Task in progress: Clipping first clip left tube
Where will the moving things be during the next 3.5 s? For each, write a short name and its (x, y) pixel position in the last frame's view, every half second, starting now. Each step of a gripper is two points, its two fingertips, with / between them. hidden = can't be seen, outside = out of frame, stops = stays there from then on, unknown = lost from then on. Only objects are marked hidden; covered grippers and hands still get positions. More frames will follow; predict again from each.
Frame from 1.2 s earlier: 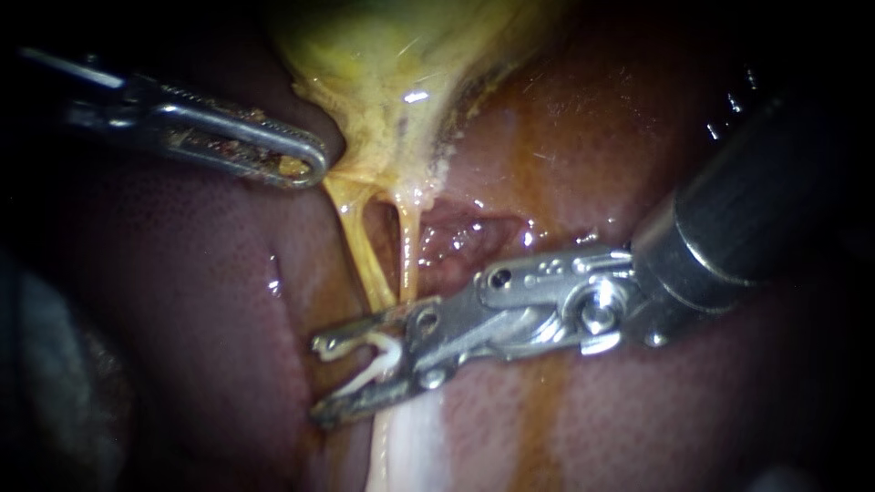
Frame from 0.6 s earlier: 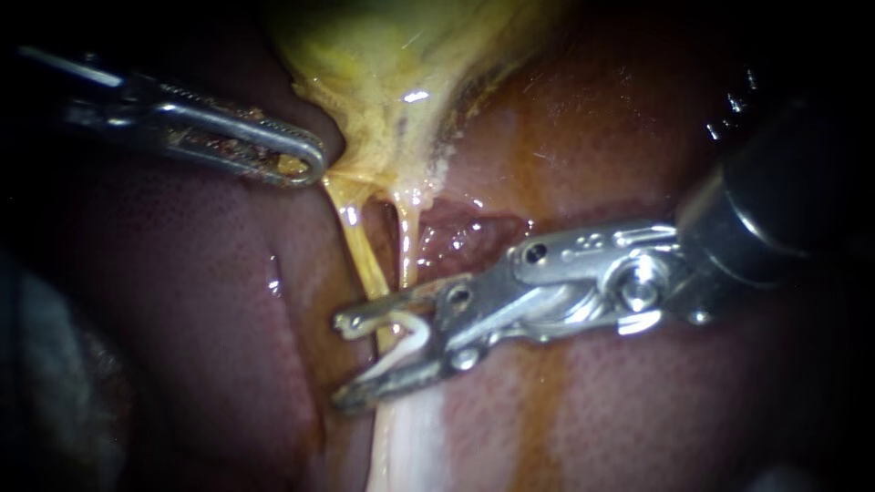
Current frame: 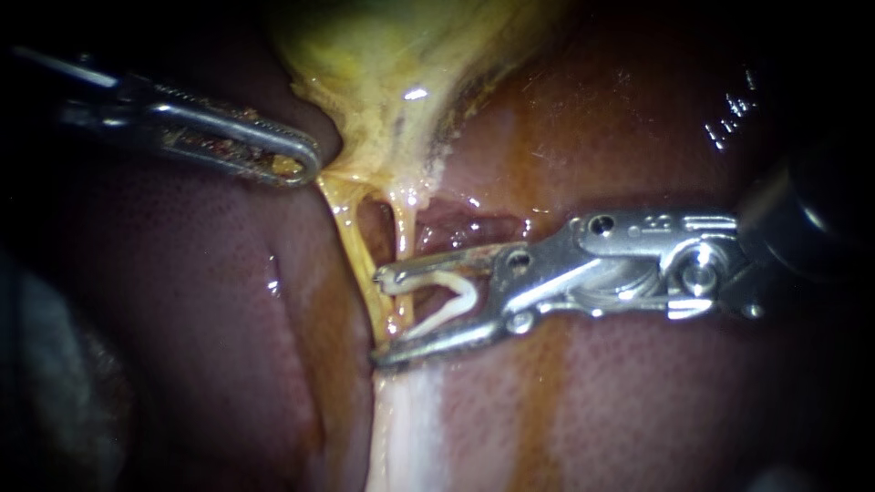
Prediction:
white surgical clip: (431, 301) (432, 309) (396, 316) (365, 326) (358, 353) (354, 351) (352, 341) (350, 332)
right gripper: (376, 277)/(373, 361) (387, 286)/(379, 366) (348, 292)/(340, 372) (315, 302)/(308, 382) (306, 328)/(302, 415) (299, 342)/(298, 400) (293, 344)/(293, 368) (290, 338)/(290, 355)

